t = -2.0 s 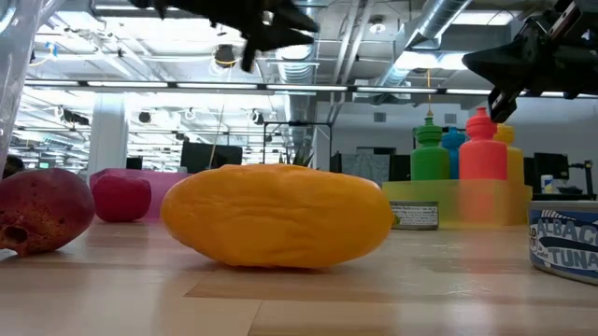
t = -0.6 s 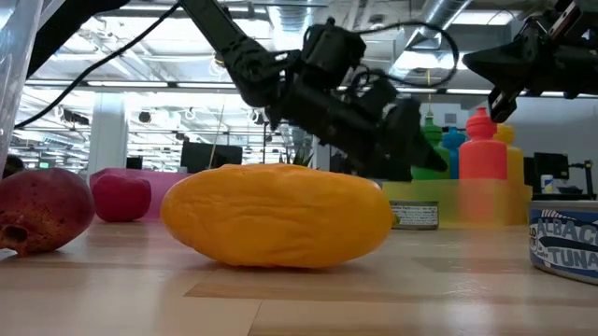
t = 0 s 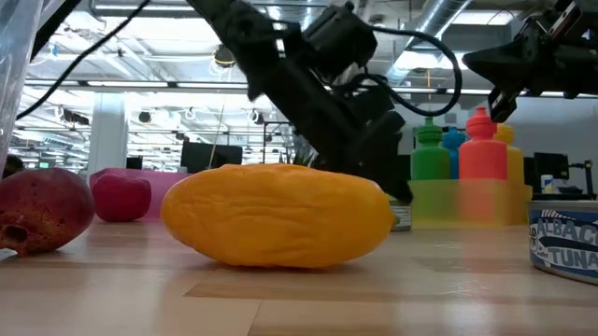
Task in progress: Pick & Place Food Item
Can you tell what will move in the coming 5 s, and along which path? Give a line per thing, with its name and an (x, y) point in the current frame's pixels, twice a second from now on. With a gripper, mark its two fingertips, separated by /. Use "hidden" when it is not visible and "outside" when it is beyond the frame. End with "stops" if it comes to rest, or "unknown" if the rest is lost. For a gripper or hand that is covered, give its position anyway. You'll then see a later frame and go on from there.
small can with green and white label: (386, 216) hidden hidden hidden hidden hidden hidden (208, 175) (203, 174) (195, 173) (197, 171)
robot's left gripper: (373, 210)/(402, 212) (293, 199)/(315, 197) (251, 146)/(273, 130) (232, 196)/(254, 188) (235, 214)/(244, 211) (235, 215)/(235, 215) (217, 190)/(217, 190) (220, 166)/(220, 166) (212, 143)/(212, 143) (186, 118)/(186, 118) (181, 106)/(181, 106)

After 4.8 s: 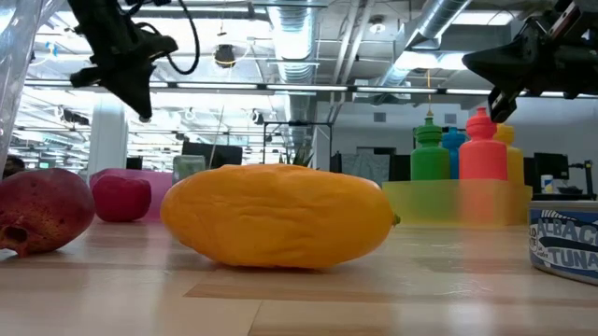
small can with green and white label: (190, 172) (207, 169) (224, 165) (241, 158) (257, 139) (272, 120) (208, 111) (145, 143) (137, 176) (141, 183) hidden
robot's left gripper: (150, 118)/(150, 118) (246, 56)/(246, 53) (269, 75)/(234, 29) (276, 132)/(219, 95) (274, 155)/(226, 139) (296, 129)/(285, 120) (204, 84)/(207, 83) (144, 141)/(147, 145) (144, 161)/(148, 167) (145, 166)/(149, 173) (143, 168)/(146, 178)

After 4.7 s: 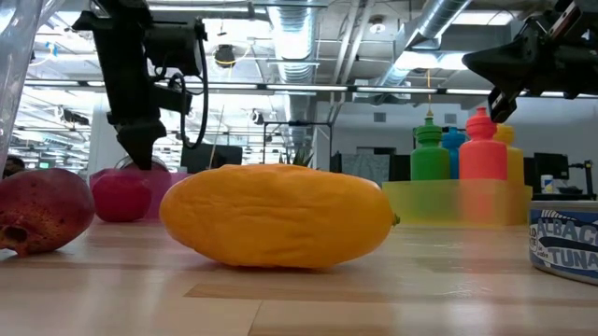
robot's left gripper: (146, 165)/(149, 172) (139, 173)/(141, 181) (185, 142)/(193, 136) (333, 46)/(342, 6) (403, 74)/(417, 28) outside outside outside outside outside outside
robot's right gripper: (462, 61)/(462, 61) (462, 61)/(462, 61) (462, 61)/(462, 61) (462, 61)/(462, 61) (462, 61)/(462, 61) (462, 61)/(462, 61) (466, 44)/(466, 44) (478, 1)/(474, 10) outside/(459, 27) outside/(544, 142) (586, 222)/(534, 230)

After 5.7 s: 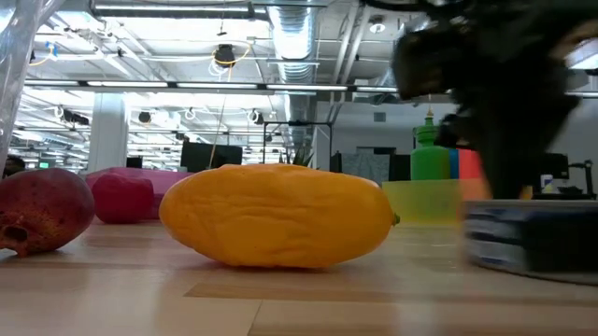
blue albacore tuna can: (536, 240) (331, 172) hidden hidden hidden hidden hidden hidden (285, 161) (239, 131) hidden
robot's left gripper: outside outside outside (202, 25)/(201, 14) (213, 32)/(214, 5) (214, 36)/(217, 13) (215, 40)/(219, 18) (215, 40)/(219, 18) (213, 45)/(220, 24) (199, 35)/(205, 14) (185, 23)/outside
robot's right gripper: (490, 209)/(490, 209) (329, 126)/(329, 126) (312, 111)/(312, 111) (321, 118)/(321, 124) (315, 168)/(309, 166) (303, 182)/(296, 176) (305, 209)/(302, 205) (313, 196)/(313, 196) (288, 135)/(288, 135) (233, 97)/(233, 97) (172, 119)/(172, 119)

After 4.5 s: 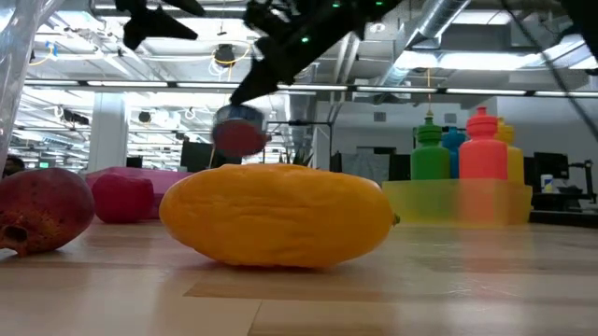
silver can: hidden hidden hidden hidden hidden hidden hidden hidden (131, 110) (186, 112) (170, 151)
robot's left gripper: (199, 35)/(205, 14) (185, 23)/outside (120, 88)/(123, 68) (23, 165)/(20, 155) outside outside outside outside (150, 93)/(157, 81) (180, 107)/(186, 109) (171, 146)/(174, 154)
robot's right gripper: (233, 97)/(233, 97) (172, 119)/(172, 119) (271, 28)/(271, 28) outside outside outside outside outside outside (432, 13)/(432, 13) (430, 23)/(430, 23)

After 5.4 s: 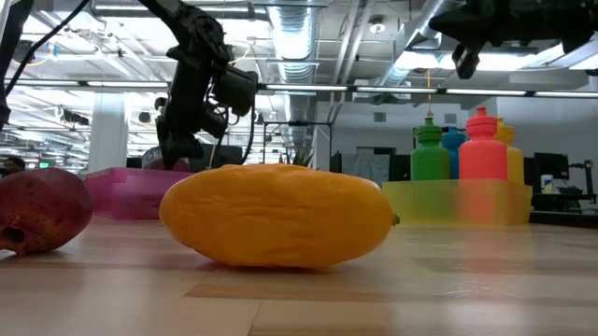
robot's left gripper: (165, 160)/(168, 168) (163, 165)/(169, 176) (180, 138)/(191, 140) (178, 156)/(190, 157) (165, 164)/(174, 167) (168, 164)/(174, 168) (168, 164)/(174, 169) (165, 165)/(171, 169) (165, 162)/(171, 164) (156, 161)/(160, 166) (163, 164)/(169, 170)

